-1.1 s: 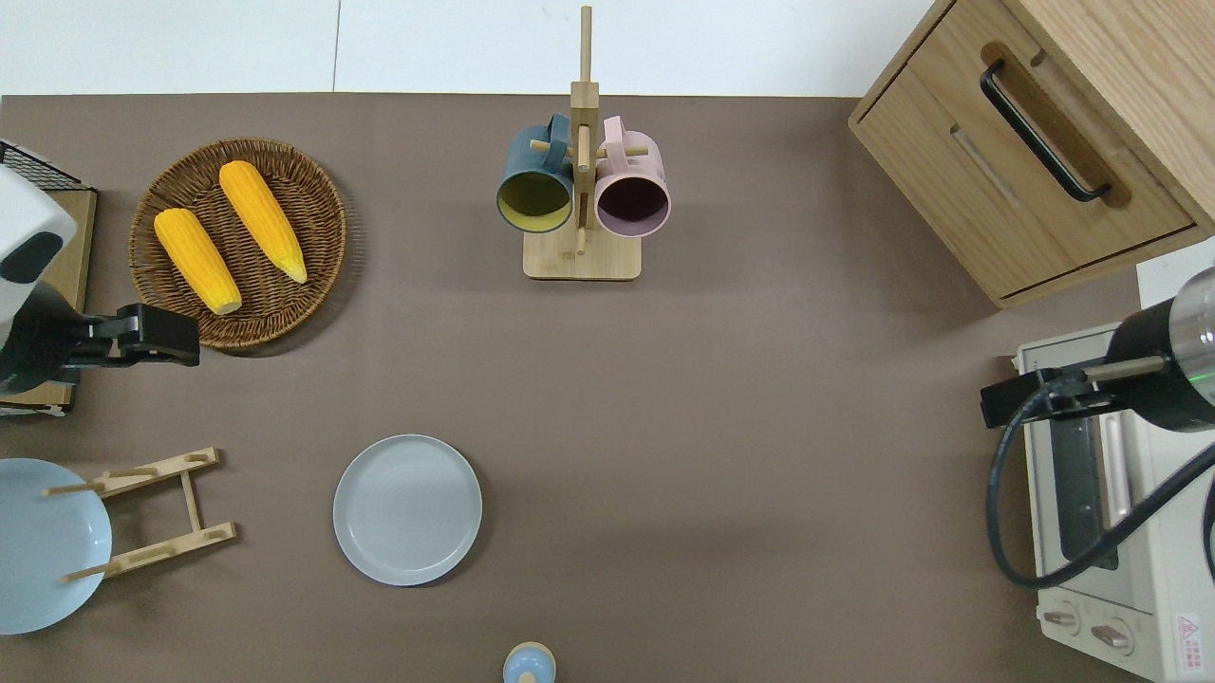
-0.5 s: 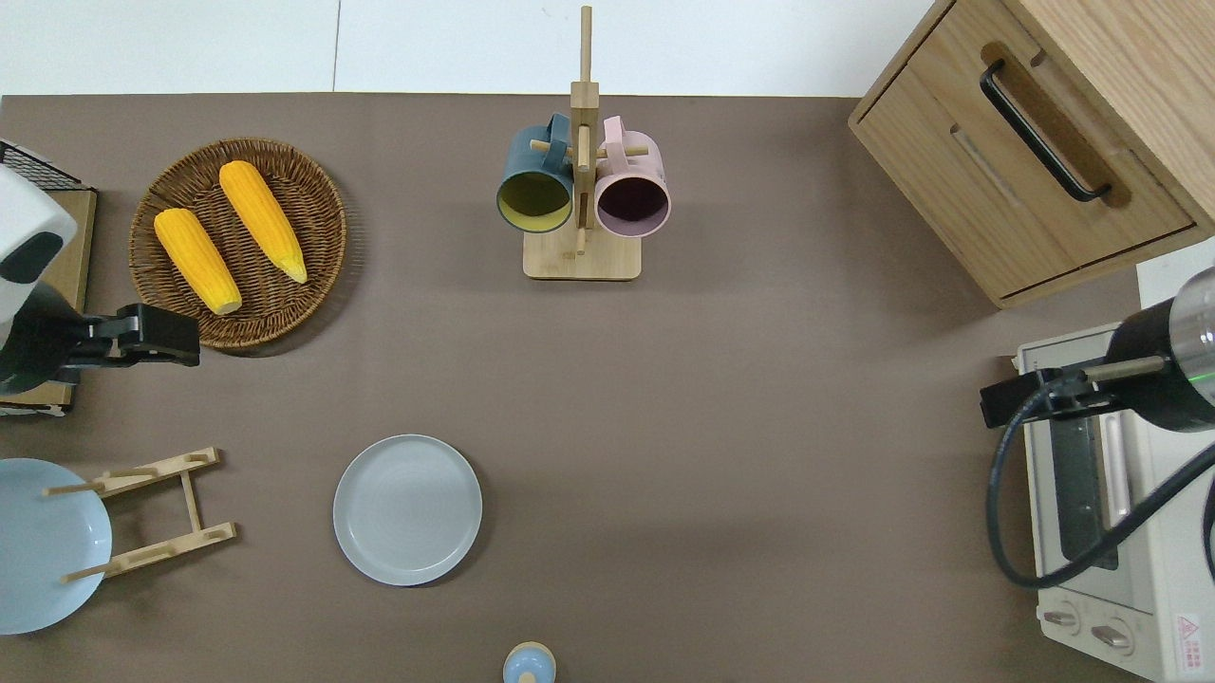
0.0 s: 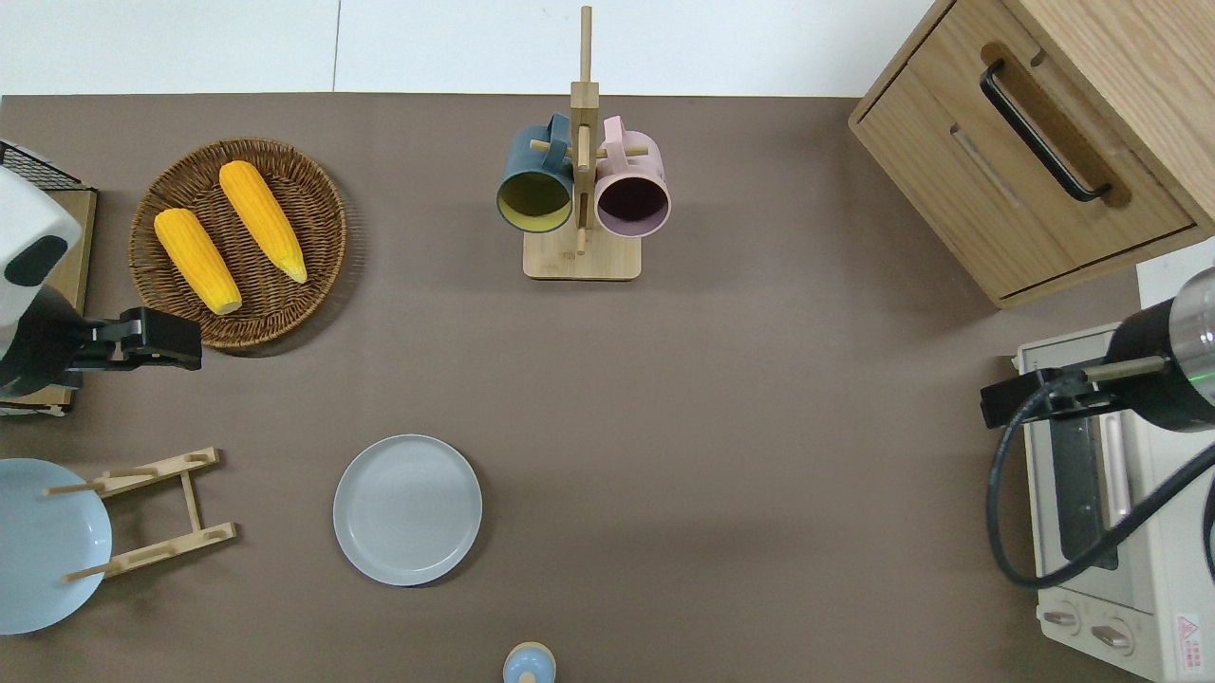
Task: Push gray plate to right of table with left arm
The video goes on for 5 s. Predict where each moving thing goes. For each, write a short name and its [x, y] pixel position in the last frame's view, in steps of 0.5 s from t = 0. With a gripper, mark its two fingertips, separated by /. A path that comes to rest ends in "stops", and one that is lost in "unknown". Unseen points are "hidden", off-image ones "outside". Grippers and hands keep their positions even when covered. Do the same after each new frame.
gray plate: [406, 508] [406, 508] [406, 508] [407, 504] [407, 489] [408, 475] [425, 465] [458, 459] [496, 452] [575, 437] [644, 437]
robot's left gripper: [193, 360]/[81, 378] [233, 421]/[133, 438] [307, 466]/[225, 480] [341, 482]/[269, 496] [368, 479]/[308, 490] [347, 482]/[341, 483] [344, 480]/[343, 480] [352, 479]/[351, 479] [431, 476]/[430, 476] [517, 470]/[517, 470] [590, 467]/[589, 468]

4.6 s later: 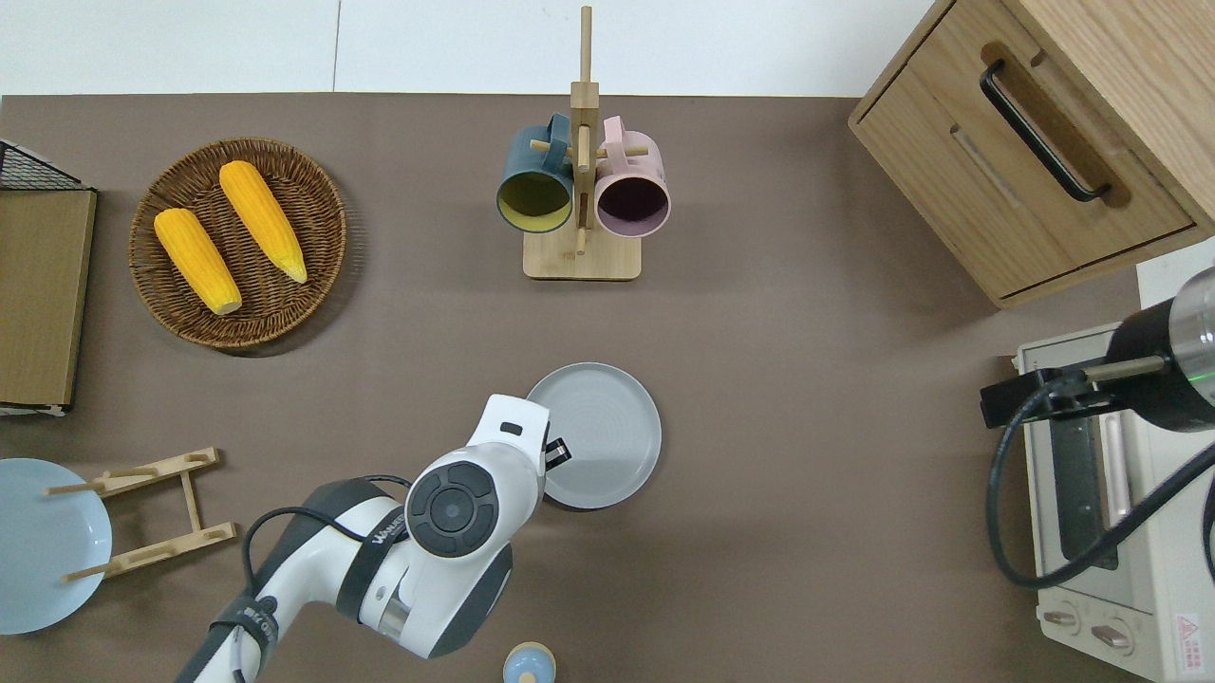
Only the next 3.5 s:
gray plate: [590, 434] [657, 437] [688, 437] [702, 435] stops
robot's left gripper: [531, 468]/[531, 468] [602, 470]/[601, 470] [643, 476]/[642, 476] [657, 461]/[629, 481] [658, 435]/[596, 466] [550, 406]/[475, 424] [403, 387]/[320, 400] [307, 362]/[210, 378]

